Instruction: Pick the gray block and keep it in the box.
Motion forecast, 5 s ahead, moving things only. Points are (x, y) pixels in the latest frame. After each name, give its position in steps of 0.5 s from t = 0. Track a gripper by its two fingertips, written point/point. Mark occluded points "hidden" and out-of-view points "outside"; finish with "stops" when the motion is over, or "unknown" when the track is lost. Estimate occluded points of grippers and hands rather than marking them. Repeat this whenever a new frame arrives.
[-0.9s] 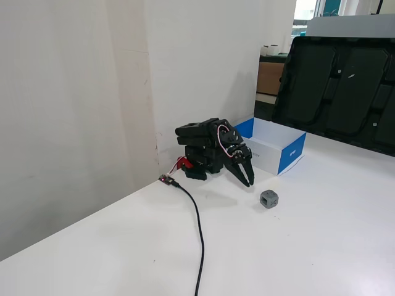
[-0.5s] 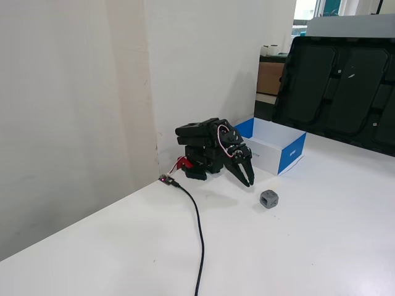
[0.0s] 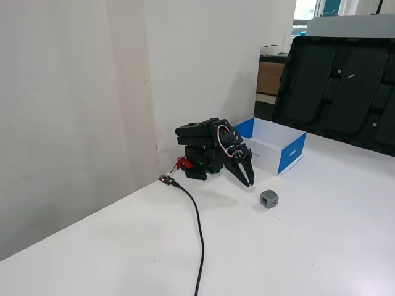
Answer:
gray block: (269, 199) (269, 199) (269, 199) (269, 199) (269, 199) (269, 199) (269, 199) (269, 199) (269, 199) (271, 197) (281, 183)
gripper: (251, 186)/(251, 186) (251, 186)/(251, 186) (251, 185)/(251, 185) (252, 185)/(252, 185) (254, 178)/(254, 178) (257, 174)/(257, 174) (262, 178)/(263, 179) (263, 189)/(278, 195) (262, 195)/(275, 203) (266, 200)/(278, 208) (268, 200)/(274, 204)

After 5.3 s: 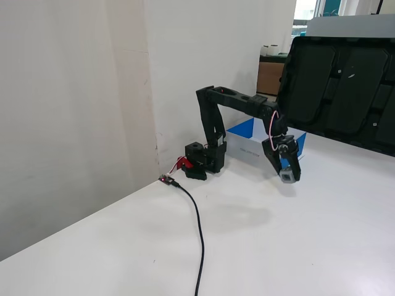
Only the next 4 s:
gray block: (288, 175) (281, 140) (277, 131) (281, 150) (287, 150) stops
gripper: (287, 179)/(295, 180) (290, 133)/(299, 130) (271, 127)/(278, 123) (270, 130)/(280, 123) (277, 143)/(277, 143) (270, 173)/(270, 173) (260, 180)/(260, 180) (253, 186)/(254, 186) (253, 186)/(254, 186)

